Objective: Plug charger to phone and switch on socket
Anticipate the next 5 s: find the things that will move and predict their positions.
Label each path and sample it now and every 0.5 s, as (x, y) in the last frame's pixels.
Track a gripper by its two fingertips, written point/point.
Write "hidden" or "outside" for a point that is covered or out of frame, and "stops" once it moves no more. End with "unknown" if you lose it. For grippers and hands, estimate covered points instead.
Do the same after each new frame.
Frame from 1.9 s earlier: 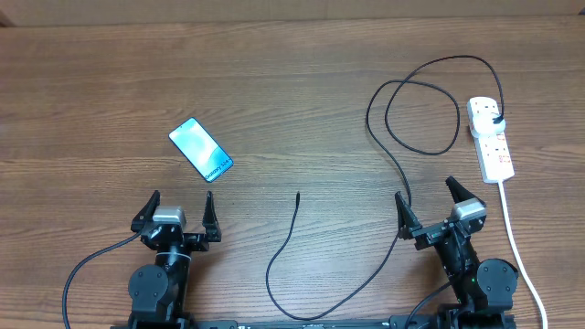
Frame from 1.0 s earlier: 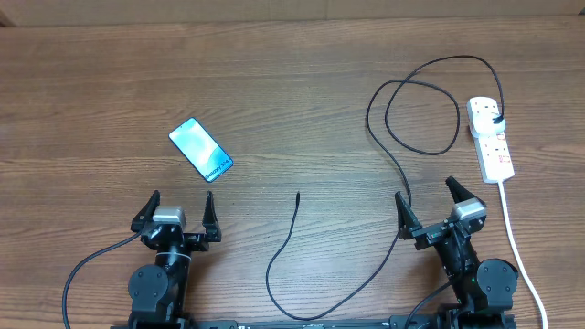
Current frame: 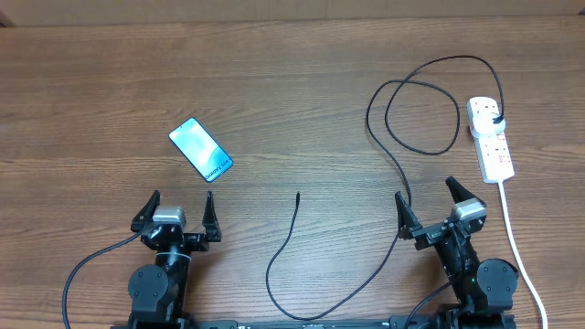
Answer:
robot's left gripper: (160, 193)/(209, 194) (160, 193)/(209, 194) (160, 193)/(209, 194) (160, 193)/(209, 194) (160, 193)/(209, 194) (157, 195)/(207, 196) (157, 172)/(208, 173) (163, 156)/(212, 157) (173, 157)/(221, 159) (176, 157)/(223, 156) (183, 159)/(228, 149)

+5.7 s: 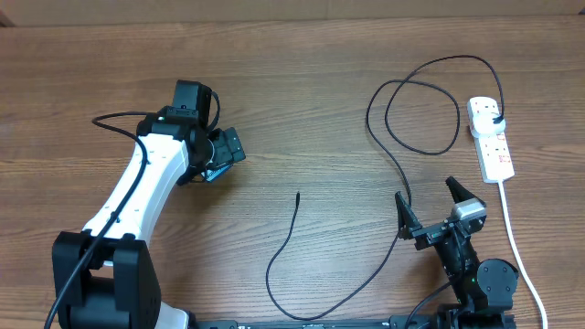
robot's left gripper: (195, 171)/(235, 154) (181, 175)/(215, 147) (182, 168)/(215, 140) (181, 160)/(214, 134) (182, 155)/(213, 127) (184, 161)/(215, 134) (186, 164)/(216, 137) stops

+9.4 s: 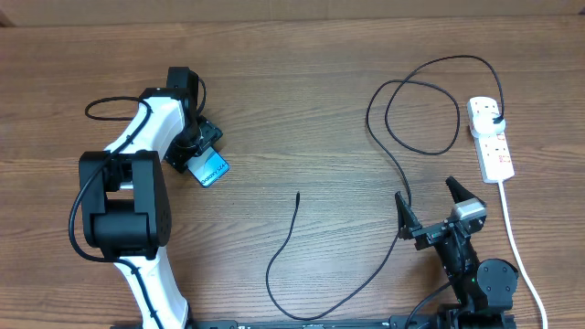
smartphone with blue screen: (197, 154) (197, 154) (197, 154) (197, 154) (197, 154) (197, 154) (197, 151) (196, 137) (220, 120) (255, 105) (271, 92)
robot's left gripper: (185, 168)/(209, 146) (185, 168)/(209, 145) (185, 168)/(208, 146) (185, 168)/(208, 146) (186, 167)/(208, 147) (186, 167)/(207, 147) (186, 167)/(207, 147) (181, 155)/(204, 135) (210, 126)/(230, 102) (258, 117)/(267, 84) (271, 104)/(272, 65)

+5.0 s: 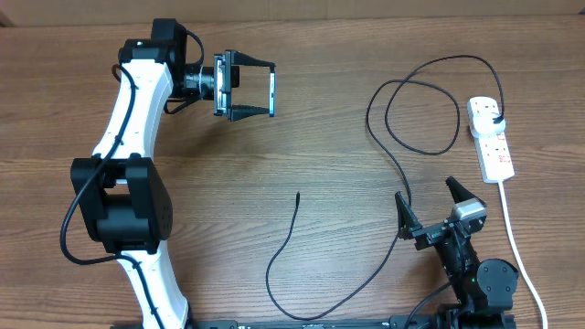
smartphone with blue screen: (271, 92) (271, 92) (272, 92) (272, 92) (272, 93) (272, 93) (272, 93) (273, 93) (273, 94) (272, 97) (259, 105)
robot's left gripper: (271, 104)/(272, 65) (271, 103)/(272, 65) (271, 104)/(272, 65) (271, 104)/(272, 66) (271, 104)/(272, 66) (271, 104)/(272, 66) (271, 104)/(272, 66) (271, 104)/(272, 66) (270, 105)/(272, 68) (270, 107)/(272, 69) (260, 117)/(267, 82)

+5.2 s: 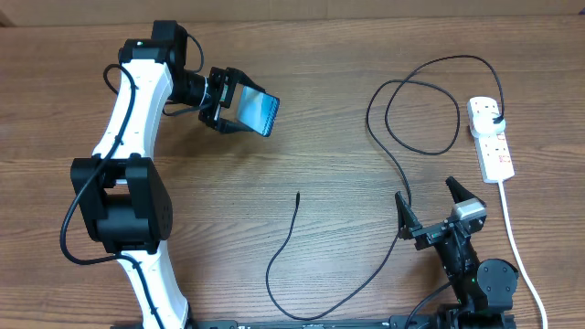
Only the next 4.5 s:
smartphone with blue screen: (254, 109) (243, 122) (244, 123) (244, 123) (244, 123) (257, 128) (264, 134) (268, 139) (278, 141) (286, 143)
robot's left gripper: (252, 125)/(261, 92) (244, 139)/(258, 109) (246, 139)/(260, 110) (246, 139)/(260, 110) (246, 139)/(259, 109) (257, 143)/(270, 113) (260, 150)/(272, 121) (270, 154)/(281, 125) (280, 156)/(291, 127) (291, 157)/(301, 128)
robot's right gripper: (400, 194)/(447, 179) (401, 193)/(449, 177) (401, 192)/(446, 177) (387, 160)/(423, 148) (354, 107)/(355, 116) (306, 117)/(318, 134) (287, 133)/(308, 149) (286, 136)/(306, 148) (290, 138)/(303, 146) (292, 140)/(303, 147)

